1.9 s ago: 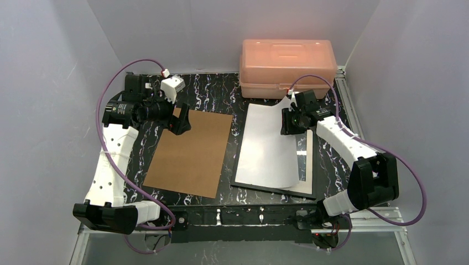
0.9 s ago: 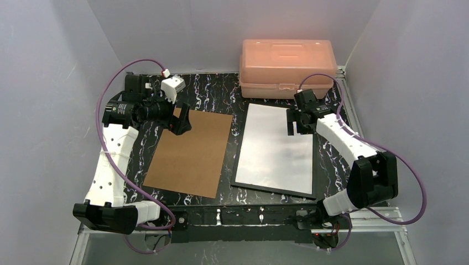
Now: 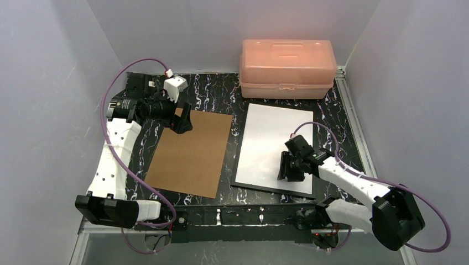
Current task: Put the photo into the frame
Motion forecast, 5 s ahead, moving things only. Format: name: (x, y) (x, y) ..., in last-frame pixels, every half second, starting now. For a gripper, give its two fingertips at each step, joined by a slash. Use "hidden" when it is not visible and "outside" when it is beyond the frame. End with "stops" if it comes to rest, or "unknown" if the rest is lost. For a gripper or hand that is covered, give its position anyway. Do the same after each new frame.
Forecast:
left gripper: (179, 133)/(191, 129) (179, 133)/(191, 129) (179, 133)/(191, 130) (178, 133)/(191, 131) (176, 132)/(188, 131) (167, 128)/(178, 128) (154, 127)/(165, 127) (142, 131)/(151, 131) (145, 136)/(153, 137) (149, 139)/(156, 141) (153, 137)/(161, 139)
right gripper: (278, 179)/(289, 181) (276, 174)/(287, 175) (268, 152)/(277, 154) (258, 129)/(266, 131) (250, 111)/(257, 113) (247, 111)/(254, 113) (233, 116)/(243, 119) (213, 130)/(226, 132) (210, 139)/(223, 141) (208, 145)/(220, 147) (208, 145)/(220, 147)

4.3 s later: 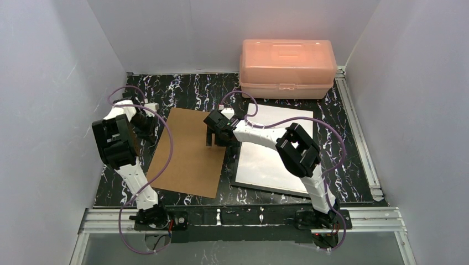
brown backing board: (191, 151) (193, 151) (193, 152) (197, 150) (207, 150) (217, 152) stops
left gripper: (147, 140)/(155, 141) (152, 138)/(160, 139) (154, 136)/(162, 138) (160, 136)/(167, 138) (170, 137)/(177, 138) (179, 139)/(185, 139) (177, 134)/(185, 133) (171, 133)/(181, 132) (171, 142)/(179, 141) (175, 151)/(182, 149) (177, 151)/(184, 149)
right gripper: (208, 146)/(221, 146) (207, 145)/(220, 148) (209, 143)/(221, 146) (215, 139)/(228, 143) (226, 135)/(239, 141) (237, 138)/(250, 143) (247, 130)/(261, 135) (254, 134)/(267, 138) (251, 150)/(263, 153) (248, 154)/(258, 156) (247, 156)/(255, 159)

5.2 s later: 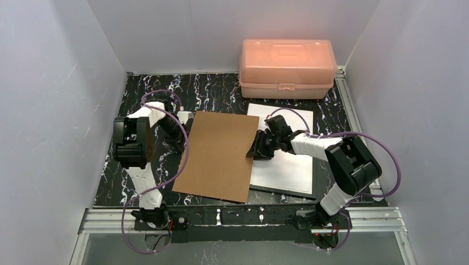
white photo sheet: (277, 146) (277, 146) (277, 146) (277, 146) (277, 146) (277, 146) (277, 146) (277, 146) (275, 147) (261, 148) (244, 149)
black picture frame: (278, 148) (278, 148) (278, 148) (278, 148) (278, 148) (278, 148) (278, 148) (278, 148) (276, 149) (261, 150) (244, 150)
brown backing board: (219, 154) (217, 152) (215, 150) (219, 143) (248, 127) (278, 110) (303, 96) (301, 97) (298, 101) (283, 104) (264, 107)
left gripper: (177, 151)/(184, 149) (177, 151)/(184, 149) (177, 151)/(184, 149) (181, 150)/(188, 148) (200, 145)/(206, 143) (218, 139)/(225, 139) (234, 137)/(242, 136) (236, 142)/(243, 139) (234, 142)/(241, 139) (219, 141)/(225, 138) (198, 140)/(205, 136)
right gripper: (246, 157)/(254, 160) (244, 152)/(251, 156) (236, 149)/(247, 153) (236, 140)/(247, 143) (263, 126)/(272, 131) (289, 113)/(297, 118) (311, 101)/(317, 107) (310, 102)/(316, 108) (308, 105)/(314, 111) (295, 107)/(303, 112) (280, 109)/(288, 112)

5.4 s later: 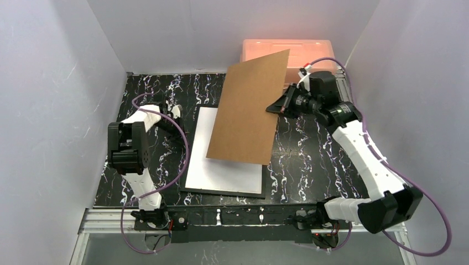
brown backing board: (247, 110) (232, 119) (227, 131) (223, 138) stops
left gripper: (180, 139)/(188, 134) (163, 125)/(172, 122) (164, 134)/(173, 131) (164, 140)/(174, 137) (165, 142)/(174, 139) stops
right gripper: (266, 110)/(276, 113) (251, 117)/(262, 119) (245, 127)/(255, 128) (240, 133)/(250, 135) (239, 134)/(249, 136) (239, 135)/(249, 137) (239, 135)/(250, 137) (242, 135)/(252, 138) stops

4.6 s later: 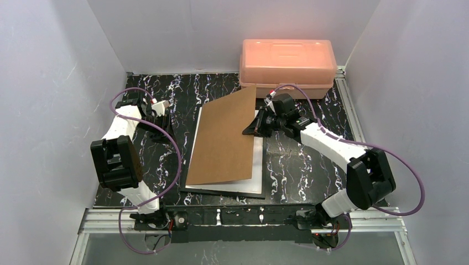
left gripper: (165, 145)/(174, 142) (165, 145)/(174, 142) (165, 145)/(174, 142) (165, 145)/(174, 142) (165, 145)/(174, 142) (165, 145)/(174, 142) (167, 148)/(175, 145) (170, 151)/(177, 149) (175, 155)/(181, 153) (178, 158)/(183, 155) (180, 159)/(185, 157)

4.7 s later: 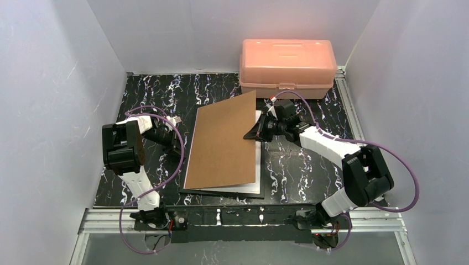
right gripper: (243, 138)/(254, 140) (243, 139)/(254, 141) (244, 142)/(253, 143) (246, 149)/(258, 148) (245, 151)/(257, 149) (243, 160)/(252, 159) (244, 183)/(250, 185) (244, 195)/(249, 199) stops

